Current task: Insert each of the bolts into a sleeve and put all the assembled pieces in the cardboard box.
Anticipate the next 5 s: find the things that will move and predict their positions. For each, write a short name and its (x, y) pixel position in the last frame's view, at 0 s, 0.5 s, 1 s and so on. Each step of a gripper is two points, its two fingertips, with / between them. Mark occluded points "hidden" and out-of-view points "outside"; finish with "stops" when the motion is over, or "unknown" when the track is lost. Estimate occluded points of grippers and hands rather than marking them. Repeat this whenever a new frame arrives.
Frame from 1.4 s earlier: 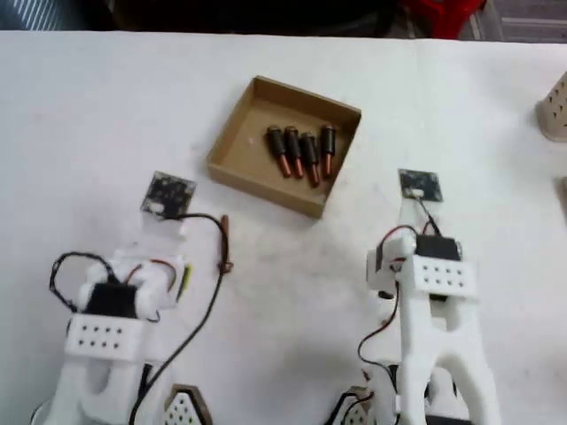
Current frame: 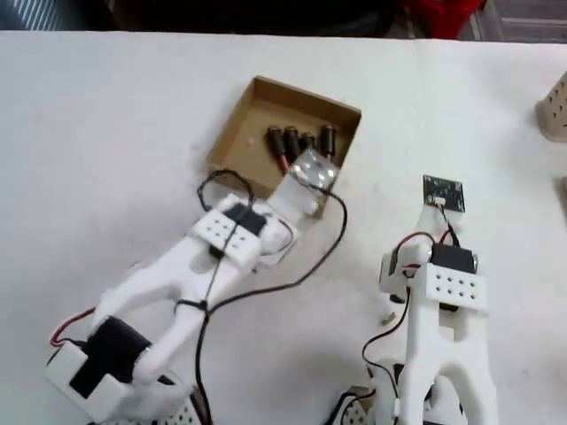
copper bolt: hidden hidden hidden hidden hidden (246, 251) hidden hidden (190, 223) stops
left gripper: (230, 251)/(246, 267) (233, 247)/(244, 267) (235, 243)/(242, 267) (237, 243)/(241, 268) (234, 239)/(236, 260) (234, 241)/(232, 254) (241, 233)/(242, 244) (218, 224)/(231, 237) (188, 215)/(214, 232) (187, 206)/(211, 214) (188, 206)/(207, 217)
right gripper: (392, 298)/(408, 300) (397, 299)/(412, 302) (402, 301)/(417, 303) (405, 303)/(420, 306) (405, 304)/(420, 306) (405, 304)/(420, 306) (405, 305)/(420, 308) stops

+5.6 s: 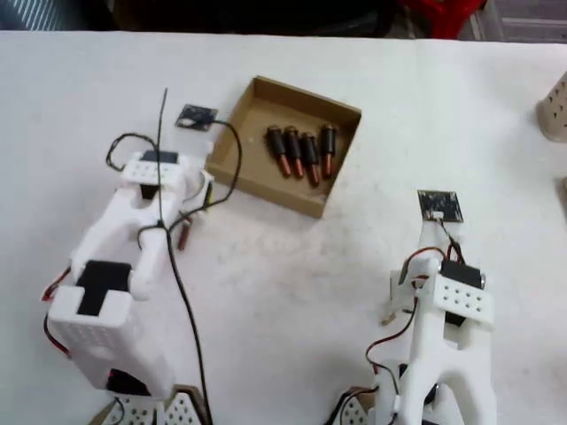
copper bolt: (187, 222) (171, 215) (161, 210) hidden hidden hidden hidden (190, 121) (220, 137) (234, 155) (239, 167)
black sleeve: hidden hidden hidden (256, 183) (237, 187) (242, 207) (247, 227) (249, 236) (249, 236) (249, 236) hidden
left gripper: (186, 205)/(201, 211) (167, 201)/(181, 205) (154, 193)/(167, 196) (150, 187)/(163, 188) (151, 185)/(164, 185) (162, 174)/(175, 174) (173, 162)/(186, 164) (183, 132)/(196, 133) (214, 140)/(229, 139) (228, 160)/(244, 158) (233, 172)/(248, 171)
right gripper: (404, 309)/(419, 312) (351, 267)/(366, 265) (296, 218)/(312, 213) (248, 179)/(265, 173) (228, 184)/(246, 176) (233, 205)/(251, 196) (237, 226)/(256, 216) (239, 235)/(258, 224) stops

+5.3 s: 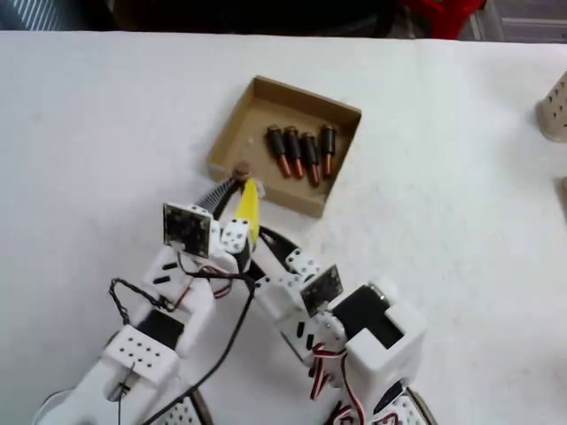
copper bolt: (242, 174) (242, 173) (240, 174) (235, 184) (236, 188) (242, 199) (245, 202) (244, 200) (245, 201) (249, 210) (251, 224)
left gripper: (236, 178)/(251, 178) (235, 178)/(251, 178) (233, 179)/(249, 179) (227, 187)/(244, 188) (229, 189)/(245, 191) (235, 195)/(252, 199) (238, 196)/(254, 201) (237, 197)/(252, 200) (237, 201)/(252, 203) (240, 211)/(256, 215) (239, 222)/(261, 230)

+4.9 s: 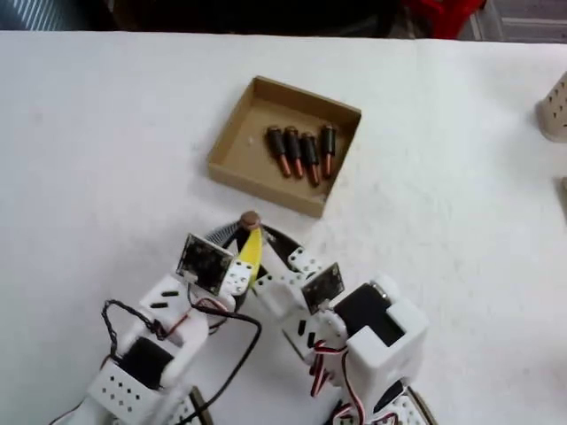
copper bolt: (251, 223) (254, 230) (253, 232) (251, 233) (253, 232) (258, 229) (262, 225) (282, 199) (308, 153) (316, 123) hidden
black sleeve: (250, 236) (253, 237) (252, 237) (250, 237) (252, 236) (257, 234) (261, 231) (281, 204) (307, 159) (316, 126) hidden
left gripper: (242, 224)/(257, 228) (229, 211)/(276, 238) (220, 206)/(287, 263) (218, 203)/(261, 252) (192, 193)/(202, 199) (153, 196)/(158, 199) (144, 231)/(149, 232) (148, 253)/(154, 255) (142, 253)/(148, 256) stops
right gripper: (241, 235)/(261, 225) (243, 233)/(264, 223) (242, 234)/(263, 223) (240, 235)/(260, 224) (242, 233)/(262, 223) (247, 230)/(267, 220) (251, 226)/(272, 217) (271, 199)/(292, 193) (296, 158)/(317, 152) (310, 131)/(328, 126) (326, 146)/(342, 143)

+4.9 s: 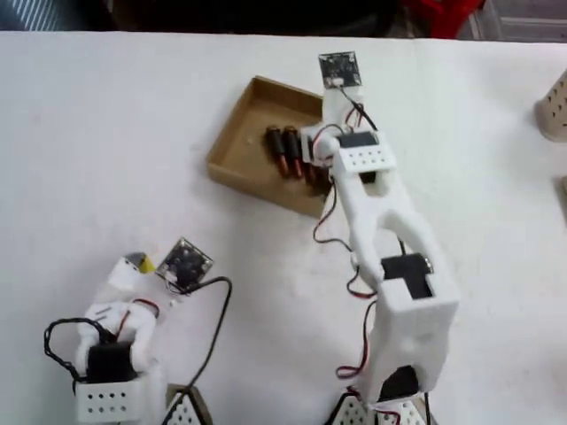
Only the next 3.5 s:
left gripper: (142, 253)/(148, 256) (142, 253)/(148, 256) (142, 253)/(148, 256) (142, 253)/(148, 256) (142, 253)/(148, 256) (122, 267)/(127, 271) (131, 272)/(136, 276) (134, 273)/(140, 277)
right gripper: (326, 146)/(342, 143) (326, 148)/(345, 143) (326, 150)/(347, 143) (337, 205)/(356, 201) (363, 252)/(378, 253) (362, 273)/(376, 274) (359, 287)/(372, 288) (358, 290)/(371, 290)

